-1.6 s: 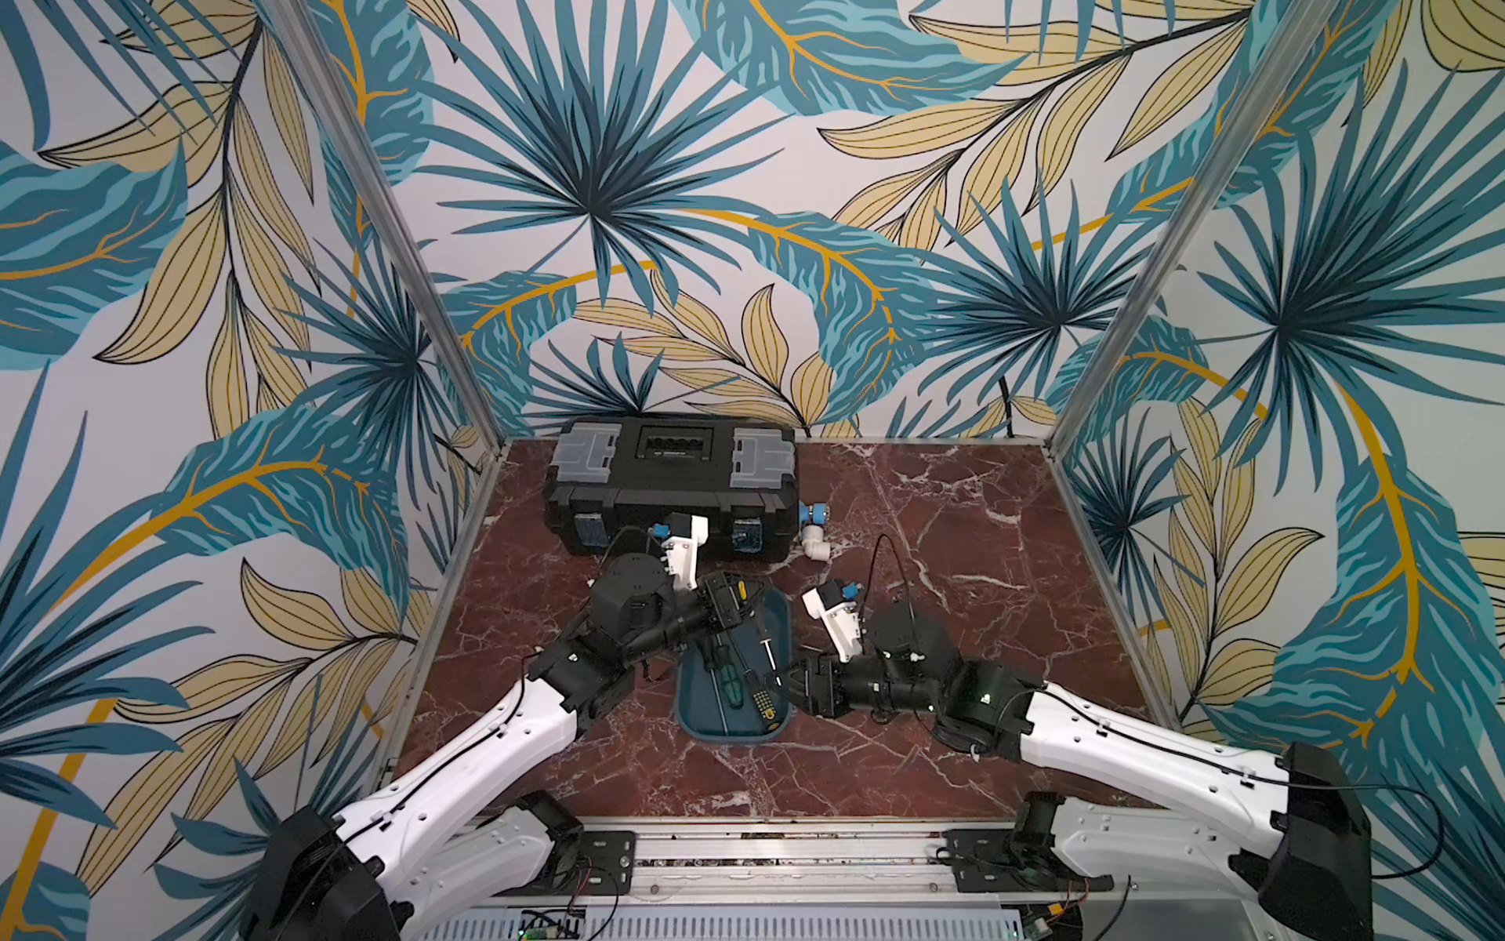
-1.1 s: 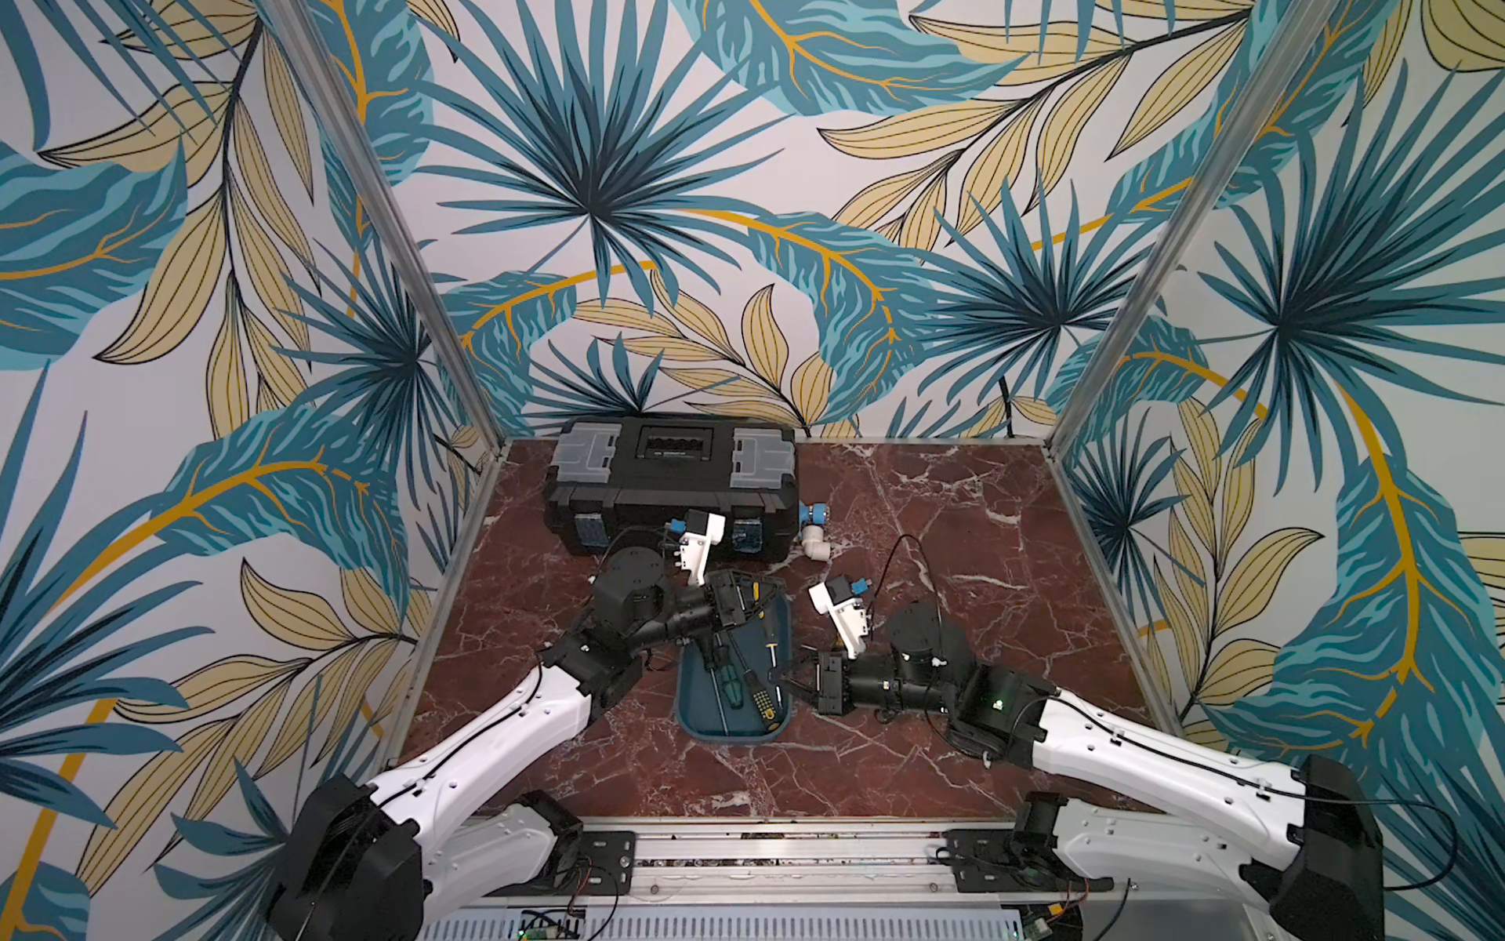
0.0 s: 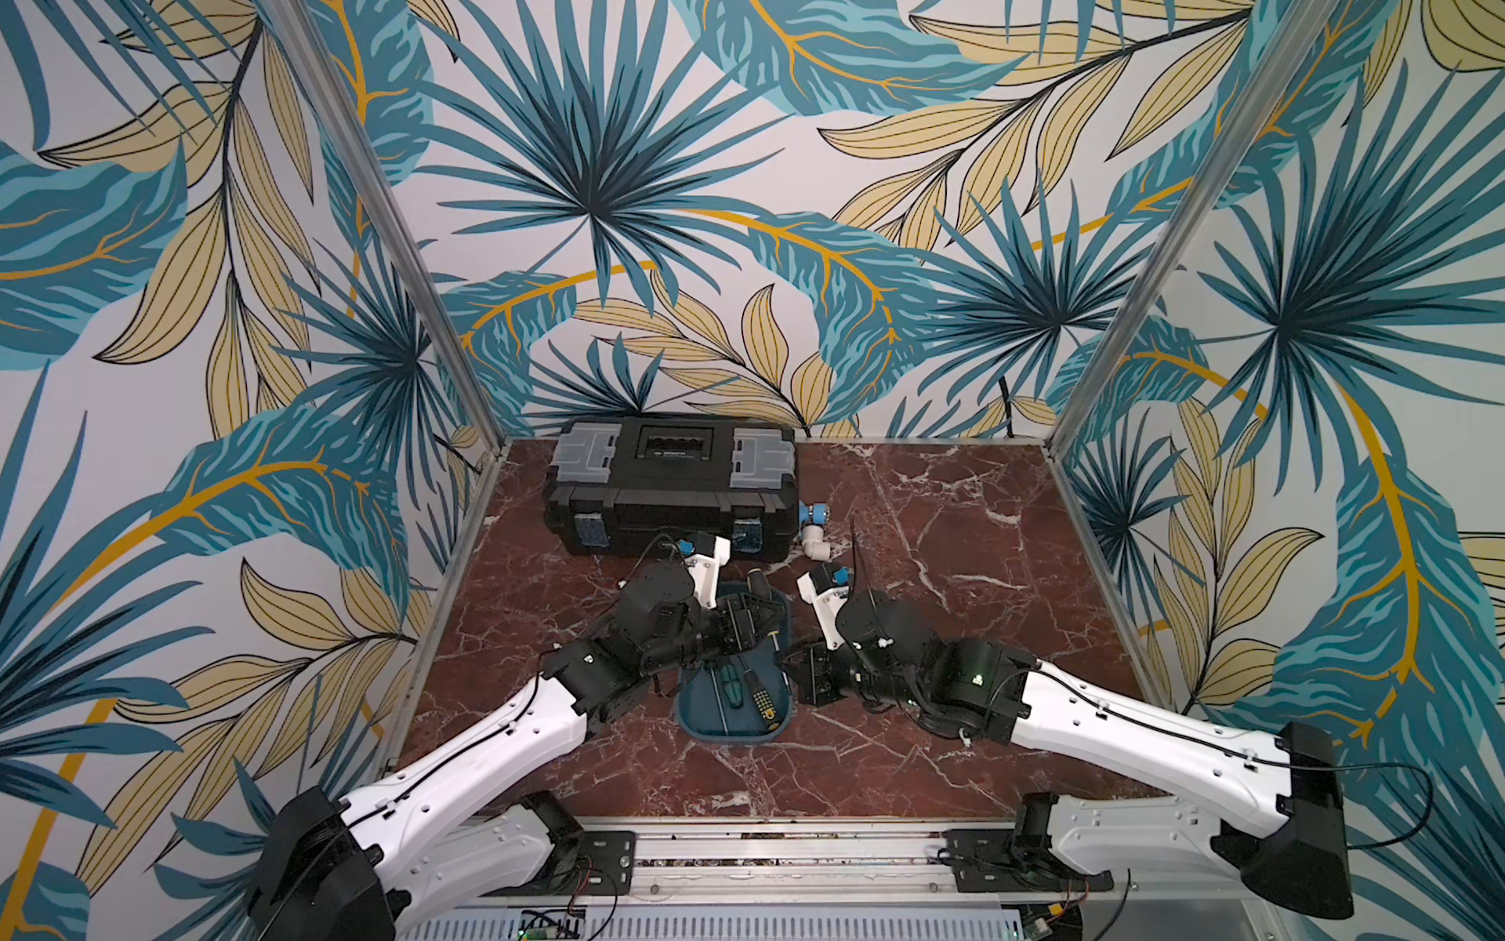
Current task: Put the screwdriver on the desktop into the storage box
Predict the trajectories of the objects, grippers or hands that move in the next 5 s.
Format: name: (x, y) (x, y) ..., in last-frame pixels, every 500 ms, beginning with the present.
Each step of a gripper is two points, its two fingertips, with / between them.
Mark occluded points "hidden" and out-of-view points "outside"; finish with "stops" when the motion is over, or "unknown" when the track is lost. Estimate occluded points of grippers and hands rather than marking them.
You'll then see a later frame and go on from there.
slim black and yellow screwdriver: (769, 621) (742, 636) (733, 649) (766, 650) stops
left gripper: (776, 605)/(774, 621) (747, 627)/(740, 643) (738, 641)/(727, 658) (769, 633)/(760, 653) (761, 612)/(750, 640) (748, 602)/(736, 635) (752, 613)/(736, 646) (746, 622)/(730, 654) (736, 629)/(722, 659) stops
right gripper: (778, 656)/(788, 680) (825, 645)/(833, 673) (891, 653)/(897, 684) (921, 667)/(926, 699) (947, 674)/(953, 707) (965, 674)/(975, 704) (981, 679)/(996, 707) (935, 663)/(948, 691) (867, 641)/(875, 667) (851, 652)/(862, 674) (851, 663)/(867, 682)

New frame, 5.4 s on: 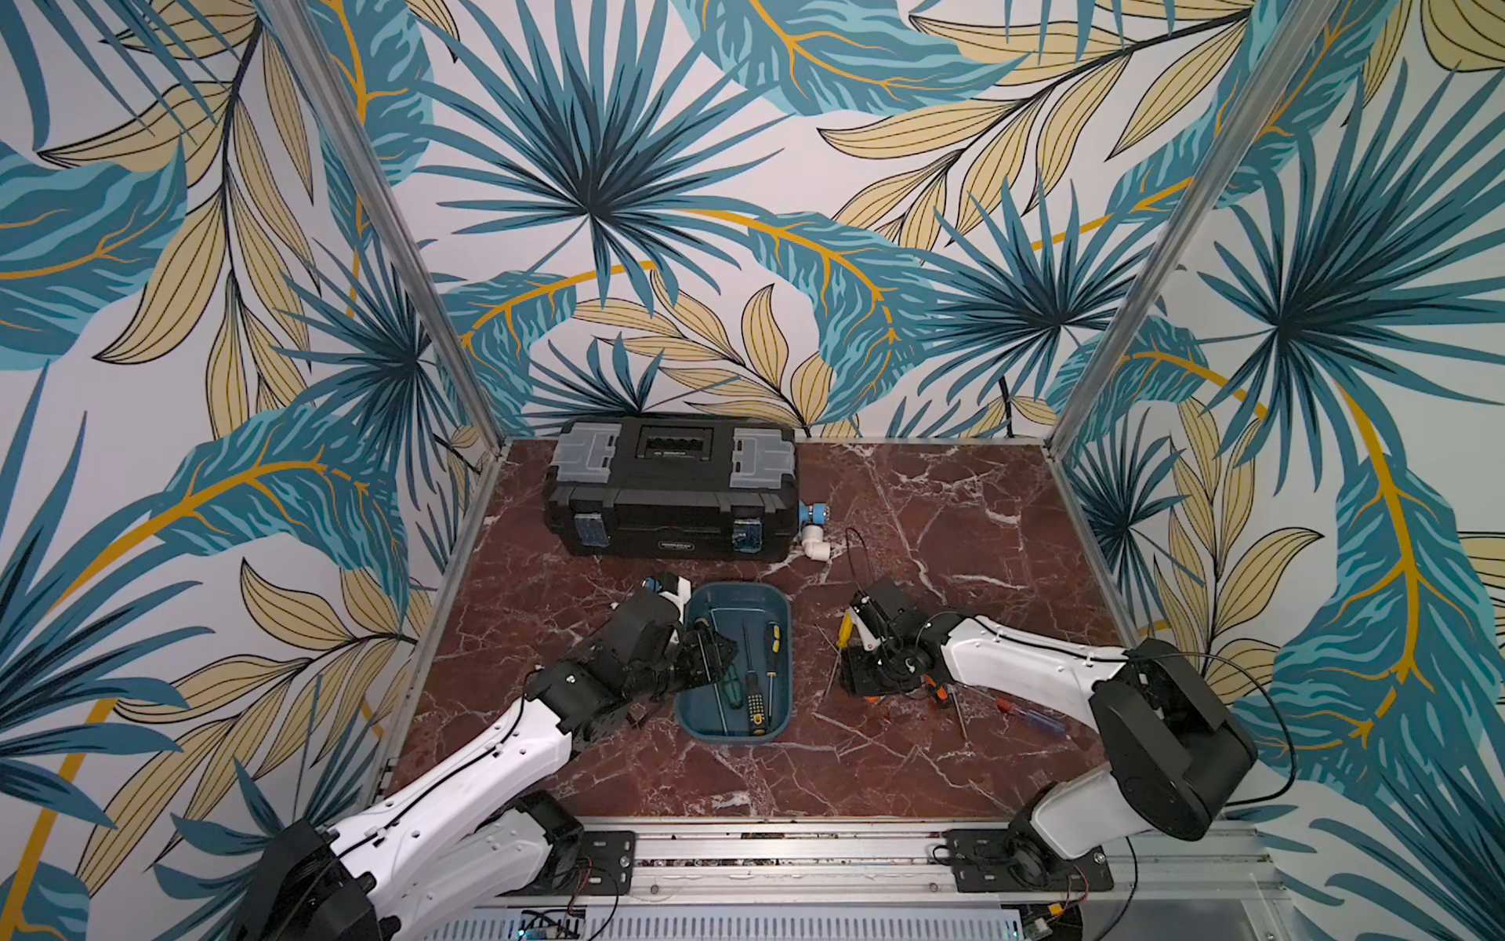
small orange and black screwdriver: (868, 666) hidden hidden (816, 590) (802, 597) (788, 604) (773, 615) (764, 620) (759, 613) (756, 603) (748, 593)
left gripper: (736, 645)/(724, 673) (736, 645)/(724, 673) (738, 641)/(724, 669) (781, 603)/(774, 622) (800, 590)/(794, 611) (799, 594)/(792, 617) (786, 605)/(779, 628) (778, 611)/(771, 633) (773, 609)/(766, 630) (768, 603)/(761, 620) (762, 598)/(757, 614)
right gripper: (851, 673)/(870, 689) (851, 680)/(867, 697) (847, 681)/(861, 697) (815, 621)/(822, 636) (794, 615)/(799, 629) (782, 628)/(787, 642) (778, 647)/(783, 661) (768, 659)/(776, 675) (761, 658)/(770, 674) (758, 650)/(768, 664) (752, 640)/(762, 656)

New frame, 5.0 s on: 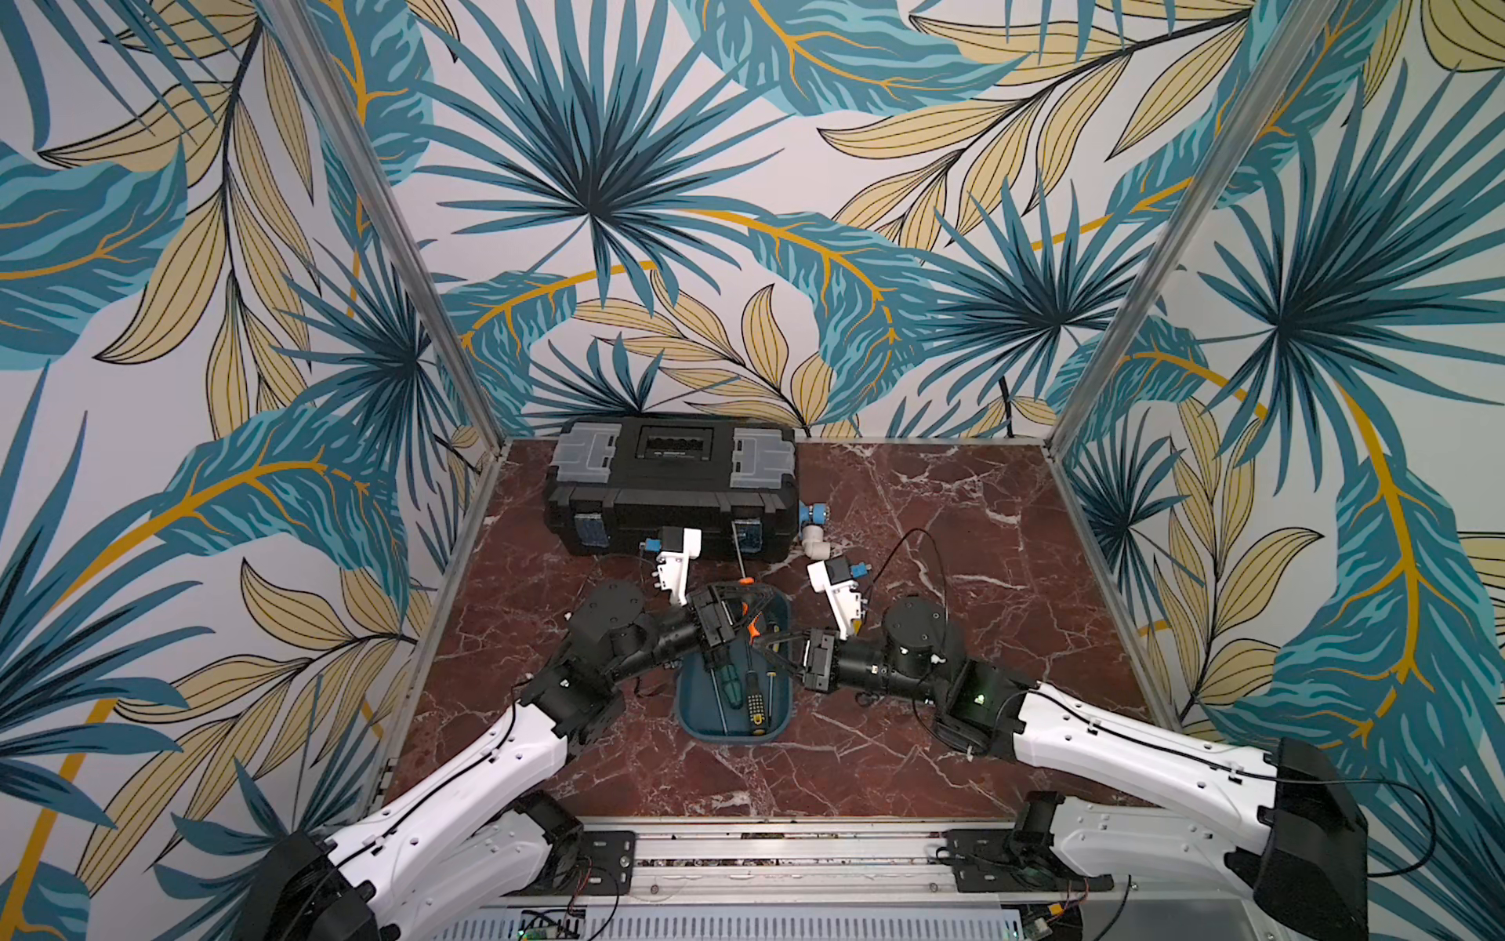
small orange and black screwdriver: (748, 593) (731, 607) (708, 656) (696, 675) stops
yellow screwdriver: (844, 647) (844, 647) (844, 647) (844, 647) (848, 649) (852, 650) (856, 652) (847, 629) (839, 607) stops
left gripper: (762, 598)/(757, 614) (741, 609)/(736, 626) (717, 663)/(703, 673) (710, 682)/(694, 689) (719, 663)/(702, 678) (727, 643)/(711, 667) (736, 623)/(720, 656) (779, 627)/(767, 653) (822, 630)/(814, 650) (830, 632)/(821, 651) (825, 638)/(814, 661)
right gripper: (752, 640)/(762, 656) (767, 635)/(774, 661) (835, 638)/(842, 668) (847, 638)/(854, 666) (847, 634)/(858, 657) (848, 630)/(863, 649) (849, 626)/(868, 640) (847, 599)/(858, 613) (845, 572)/(848, 586) stops

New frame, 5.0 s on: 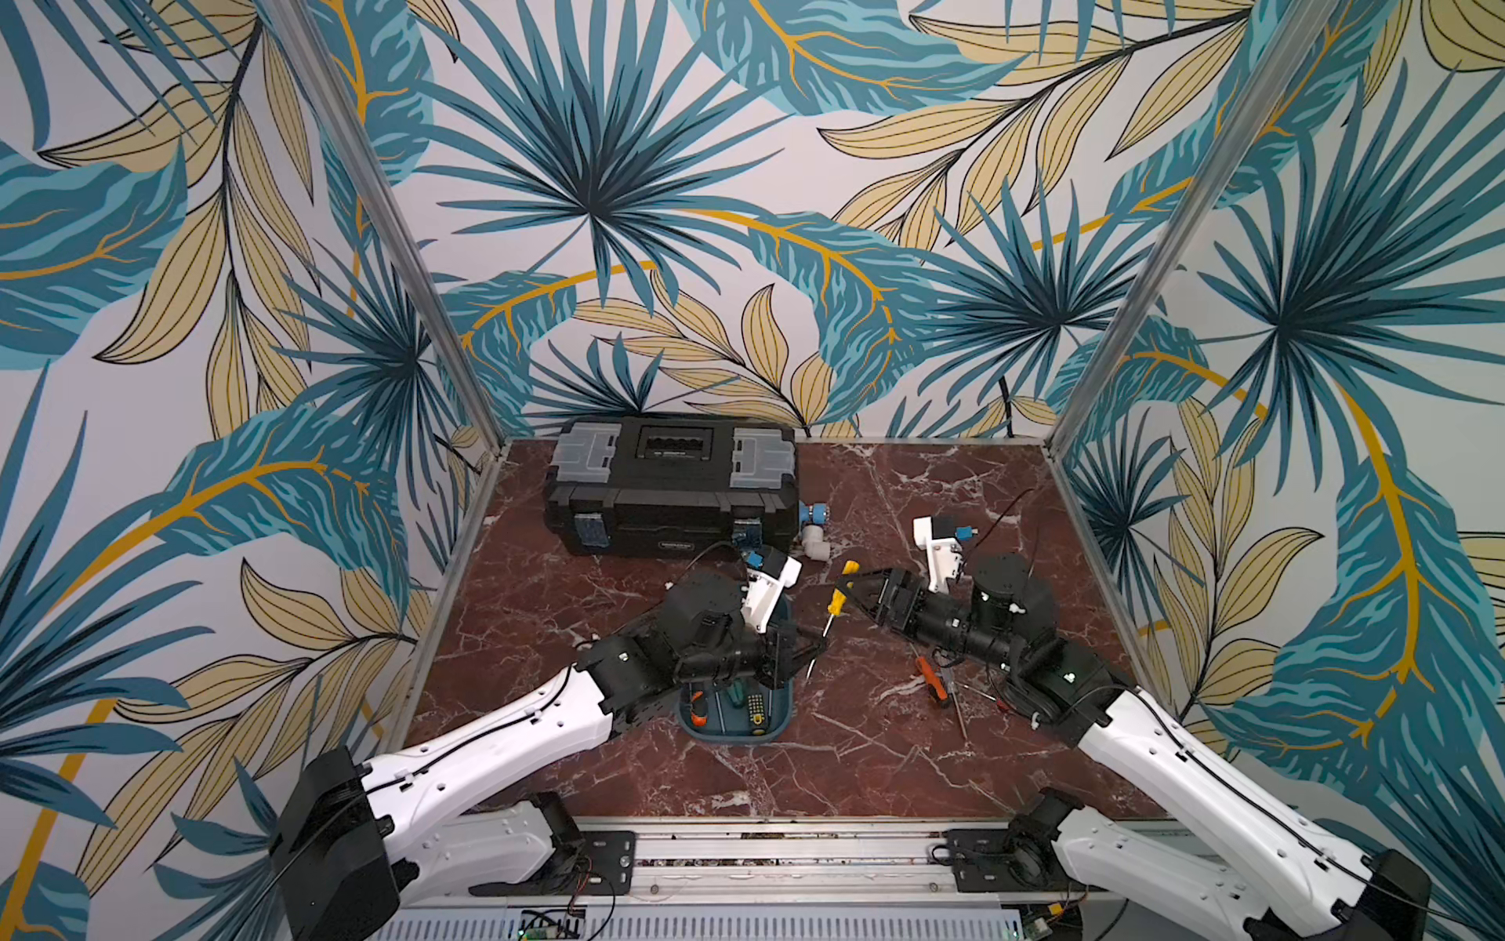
yellow screwdriver: (832, 612) (827, 640) (818, 656) (813, 652) (786, 646) (758, 640) (744, 646) (738, 660) stops
left gripper: (825, 638)/(814, 661) (839, 657)/(817, 689) (844, 652)/(811, 685) (838, 654)/(809, 681) (803, 652)/(781, 670) (767, 650)/(751, 661) (755, 648)/(738, 661) (753, 631)/(735, 657) (731, 613)/(718, 651) stops
right gripper: (837, 579)/(842, 593) (837, 600)/(842, 614) (828, 609)/(835, 626) (822, 605)/(831, 628) (840, 606)/(851, 633) (874, 619)/(884, 649) (923, 655)/(930, 686) (934, 664)/(943, 693) (926, 677)/(945, 700) (917, 680)/(944, 698) (910, 681)/(938, 696)

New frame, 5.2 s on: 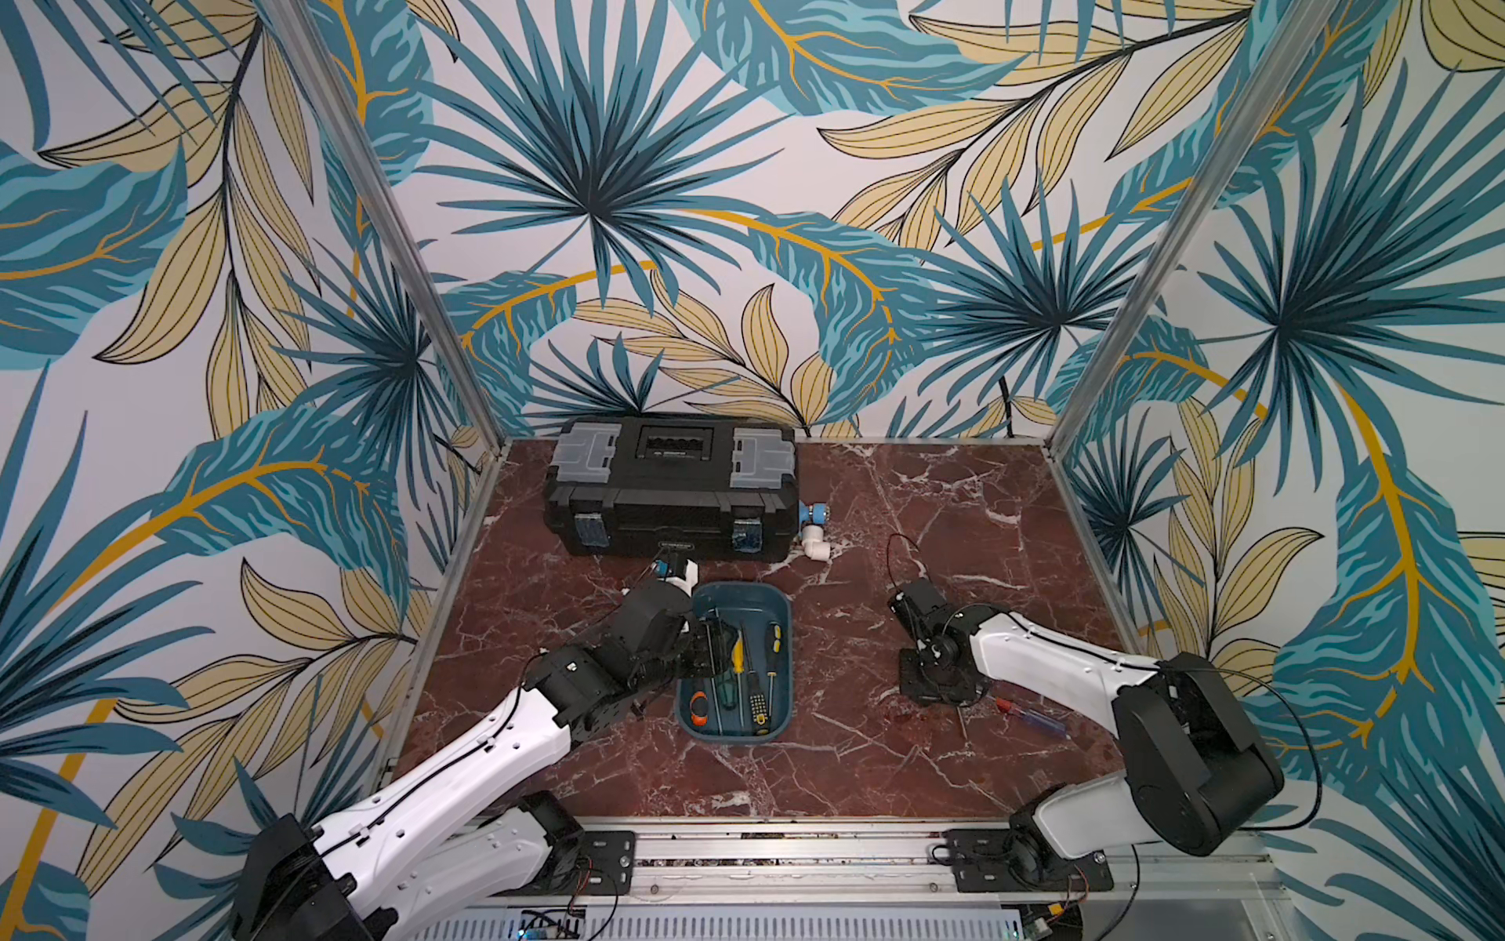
large orange screwdriver: hidden hidden hidden hidden (847, 602) (788, 598) (778, 598) (755, 608) (743, 611) (745, 605) (762, 600)
left gripper: (734, 630)/(717, 666) (722, 626)/(708, 661) (752, 616)/(736, 647) (719, 616)/(709, 649) (736, 583)/(722, 623) (781, 586)/(774, 616) (797, 590)/(785, 616) (769, 596)/(761, 622) (750, 600)/(745, 623) (751, 597)/(746, 617) (762, 593)/(757, 612)
right gripper: (908, 682)/(934, 696) (901, 680)/(922, 694) (880, 680)/(896, 694) (874, 678)/(888, 692) (832, 638)/(839, 652) (781, 645)/(785, 659) (774, 645)/(778, 659) (760, 655)/(766, 669) (745, 661)/(755, 675) (747, 654)/(756, 669) (762, 647)/(769, 663)

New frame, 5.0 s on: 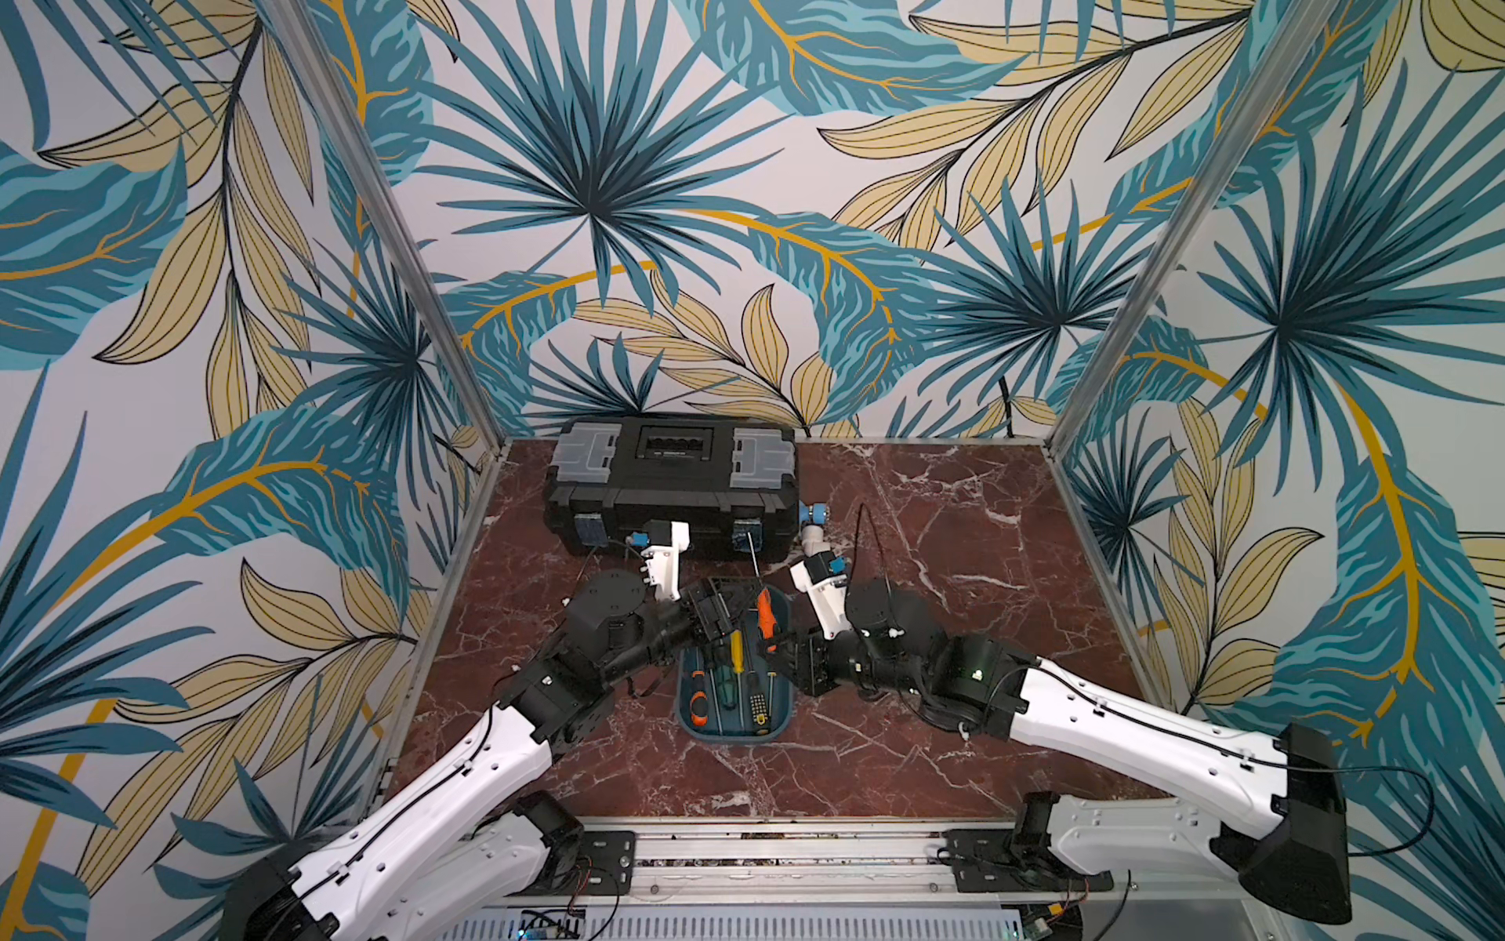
large orange screwdriver: (762, 600) (764, 596) (756, 609) (748, 628) (750, 656) (752, 668) stops
left gripper: (762, 593)/(757, 612) (771, 591)/(764, 612) (763, 602)/(756, 622) (755, 618)/(748, 637) (757, 644)/(747, 661) (760, 654)/(748, 670) (760, 652)/(748, 671) (762, 651)/(747, 674) (764, 647)/(743, 678) (760, 638)/(739, 672) (752, 630)/(736, 666)
right gripper: (762, 647)/(769, 663) (777, 631)/(782, 656) (806, 616)/(815, 646) (930, 643)/(946, 670) (995, 673)/(1018, 697) (987, 678)/(1011, 701) (983, 677)/(1007, 701) (973, 674)/(997, 699) (959, 678)/(985, 703) (968, 681)/(995, 705) (971, 678)/(999, 699)

